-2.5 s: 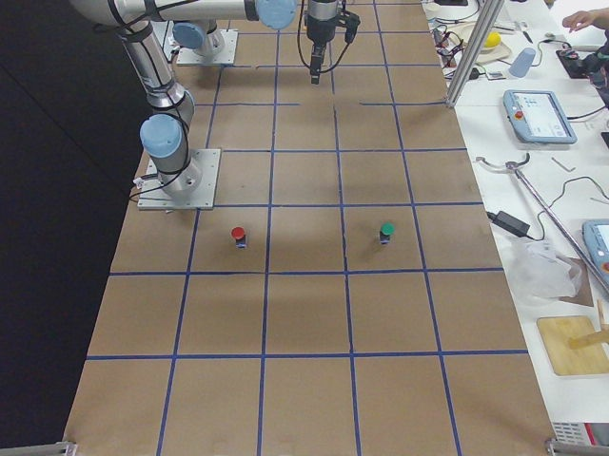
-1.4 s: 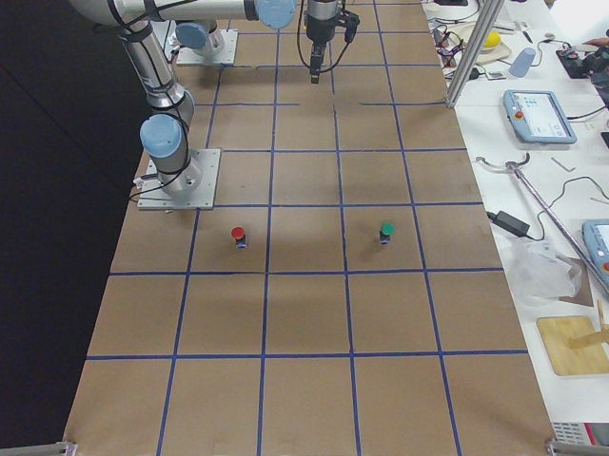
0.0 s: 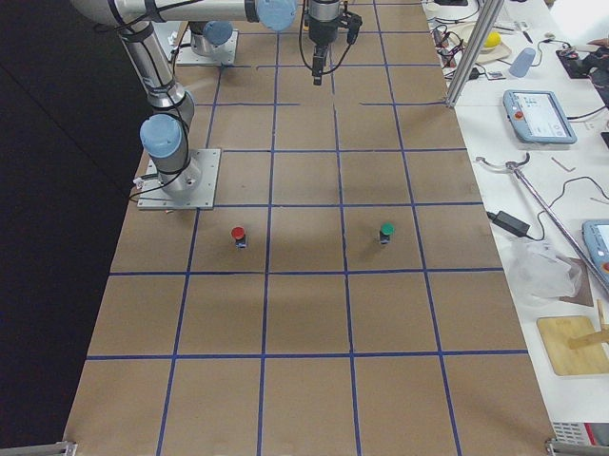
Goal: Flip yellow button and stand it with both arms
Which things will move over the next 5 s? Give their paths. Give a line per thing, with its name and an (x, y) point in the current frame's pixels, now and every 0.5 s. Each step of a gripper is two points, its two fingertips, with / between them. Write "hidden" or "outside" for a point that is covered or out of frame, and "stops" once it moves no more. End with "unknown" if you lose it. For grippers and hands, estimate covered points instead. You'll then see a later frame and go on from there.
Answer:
yellow push button: hidden hidden hidden hidden hidden (304, 62) (300, 52) (300, 45) (303, 40) (306, 35) hidden
robot's left gripper: (311, 9)/(310, 18) (309, 15)/(308, 24) (309, 19)/(308, 23) (313, 27)/(312, 29) (311, 45)/(310, 43) (307, 57)/(307, 51) (301, 48)/(301, 39) (303, 41)/(303, 30) (305, 34)/(306, 23) stops
robot's right gripper: (322, 66)/(317, 84) (325, 64)/(321, 83) (326, 65)/(321, 83) (331, 62)/(327, 82) (339, 54)/(331, 75) (339, 51)/(322, 70) (327, 56)/(307, 71) (325, 47)/(304, 62) (321, 33)/(299, 49) (316, 30)/(294, 45) (313, 28)/(292, 43)

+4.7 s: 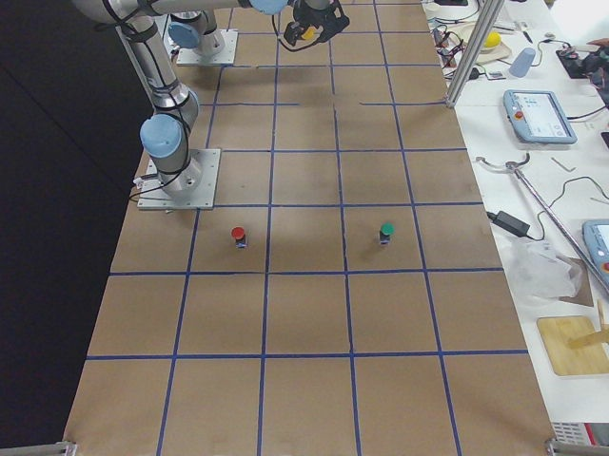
robot's left gripper: (306, 31)/(308, 21) (306, 32)/(308, 21) (306, 31)/(308, 20) (306, 31)/(308, 20) (307, 30)/(309, 19) (309, 27)/(311, 16) (313, 22)/(314, 10) stops
robot's right gripper: (314, 28)/(292, 44) (311, 31)/(295, 42) (305, 36)/(301, 39) (307, 34)/(302, 38) (314, 25)/(295, 39) (314, 17)/(289, 32) (322, 17)/(294, 27) (330, 12)/(301, 22) (325, 14)/(296, 22) (320, 16)/(291, 23) (319, 14)/(292, 21)

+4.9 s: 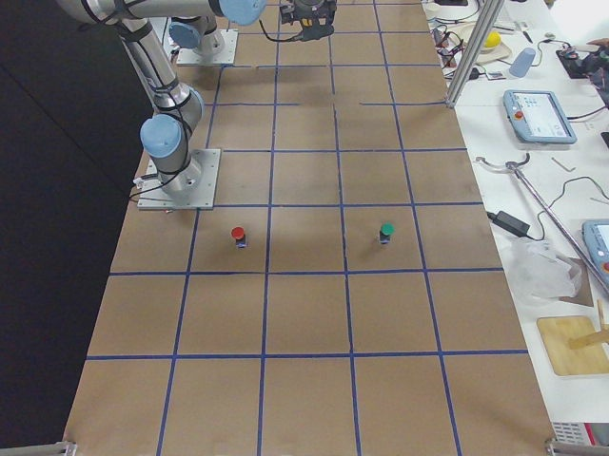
yellow push button: (306, 21) (307, 21) (307, 21) (306, 31) (303, 51) (301, 71) (311, 87) (322, 103) (322, 136) (322, 170) (323, 198)
robot's left gripper: (313, 21)/(315, 10) (313, 21)/(315, 10) (312, 23)/(315, 9) (309, 24)/outside (312, 24)/outside (330, 17)/outside (333, 27)/(342, 16) (329, 17)/(334, 21) outside/(331, 7) outside outside
robot's right gripper: (320, 15)/(292, 21) (316, 16)/(296, 20) (313, 17)/(300, 20) (315, 21)/(303, 26) (311, 50)/(302, 58) (305, 67)/(298, 76) (311, 75)/(308, 84) (325, 93)/(325, 102) (332, 133)/(335, 141) (326, 174)/(330, 181) (325, 190)/(328, 198)

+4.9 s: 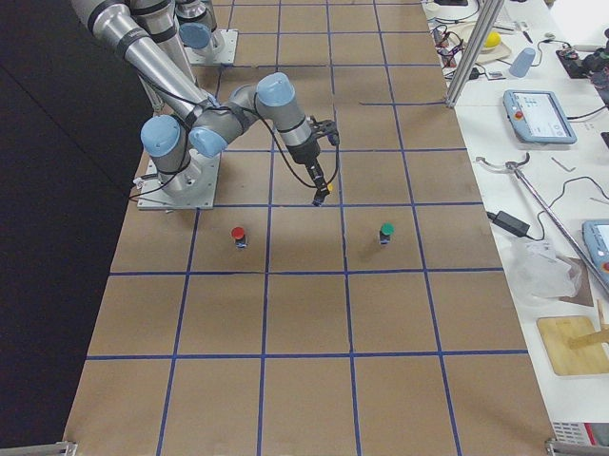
yellow push button: (323, 195) (324, 206) (324, 215) (323, 224) (321, 230) (318, 231) stops
robot's right gripper: (324, 188)/(327, 195) (325, 200)/(328, 208) (321, 213)/(324, 221) (321, 223)/(325, 231) (317, 222)/(321, 230) (315, 226)/(319, 234) (311, 220)/(319, 237) (311, 217)/(317, 237) (308, 198)/(311, 222) (305, 154)/(301, 180) (303, 95)/(299, 116)

